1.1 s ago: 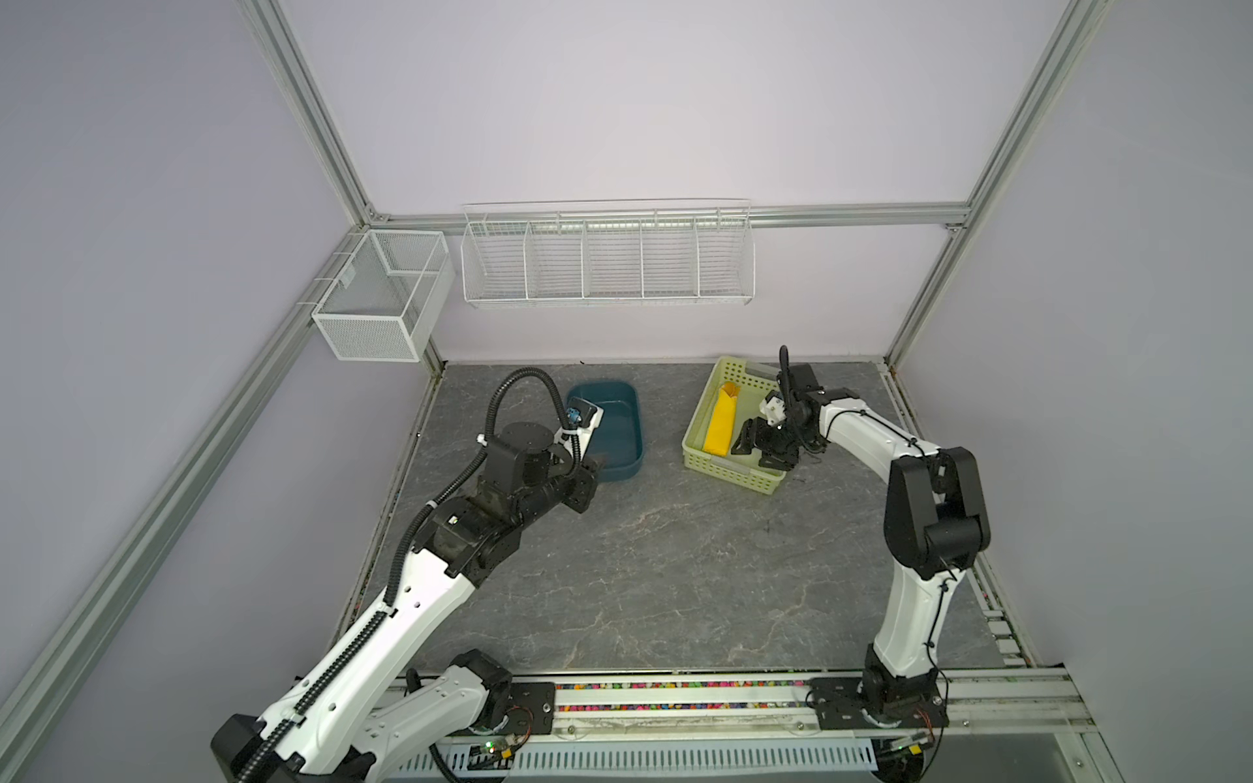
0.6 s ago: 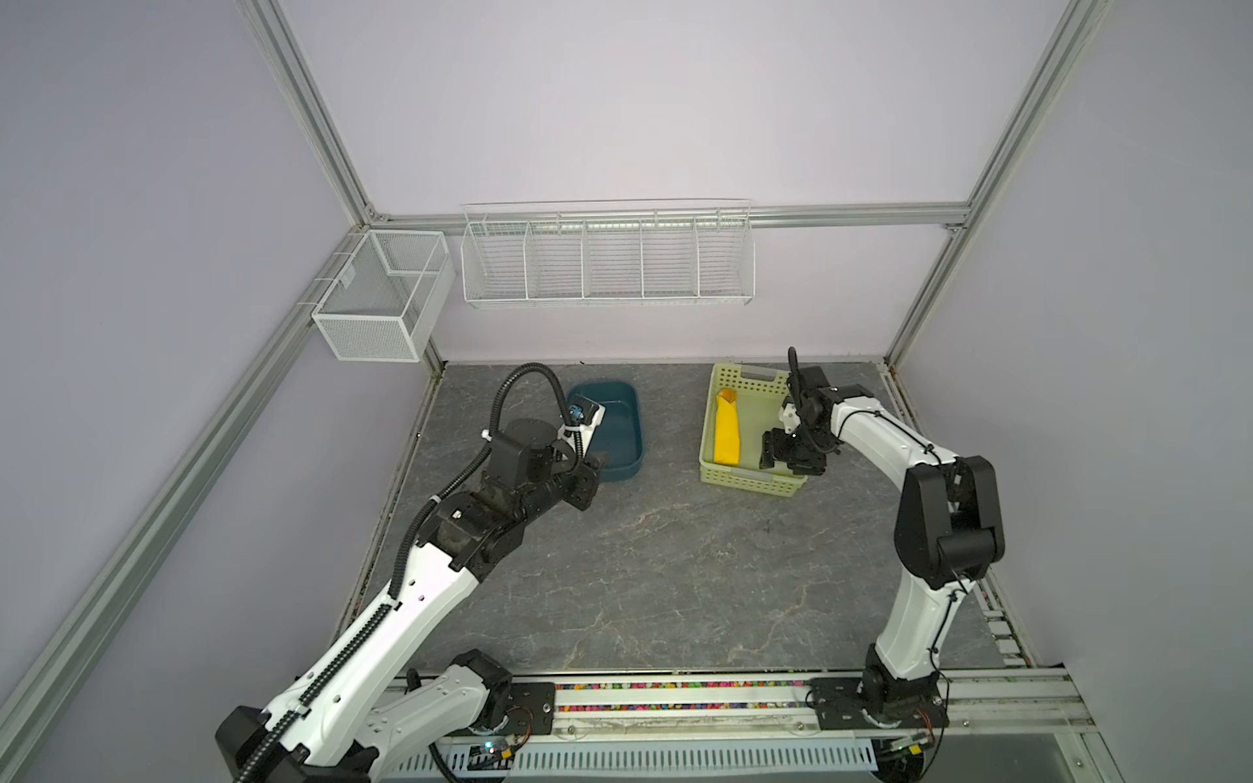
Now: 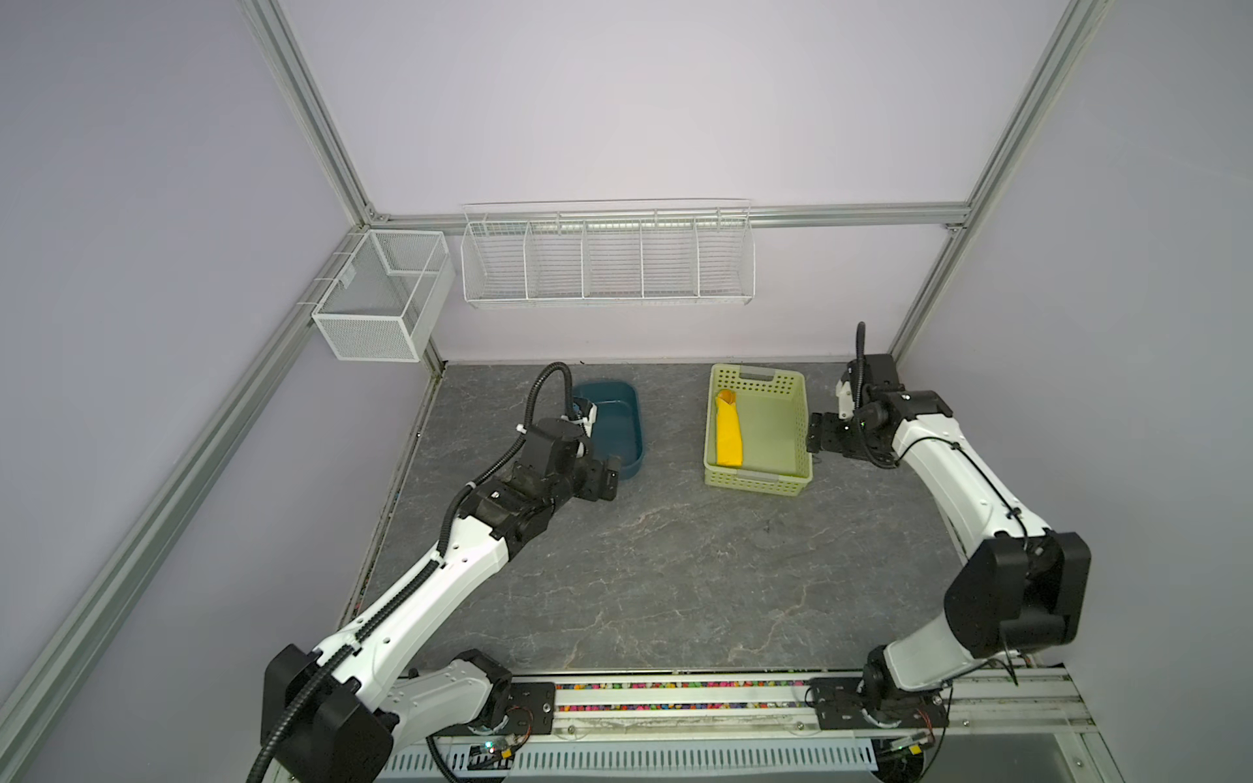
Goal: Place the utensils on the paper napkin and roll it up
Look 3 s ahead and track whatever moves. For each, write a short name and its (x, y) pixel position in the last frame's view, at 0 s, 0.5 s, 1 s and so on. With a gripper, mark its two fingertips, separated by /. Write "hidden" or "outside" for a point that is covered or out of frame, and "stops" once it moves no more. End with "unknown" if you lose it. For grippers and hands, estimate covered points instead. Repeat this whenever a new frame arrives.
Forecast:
left gripper: (613, 497)/(617, 466) (564, 489)/(564, 460) (543, 489)/(538, 458) (523, 489)/(513, 456) (530, 488)/(524, 453) stops
right gripper: (809, 450)/(811, 417) (840, 499)/(846, 468) (830, 502)/(835, 470) (820, 505)/(824, 472) stops

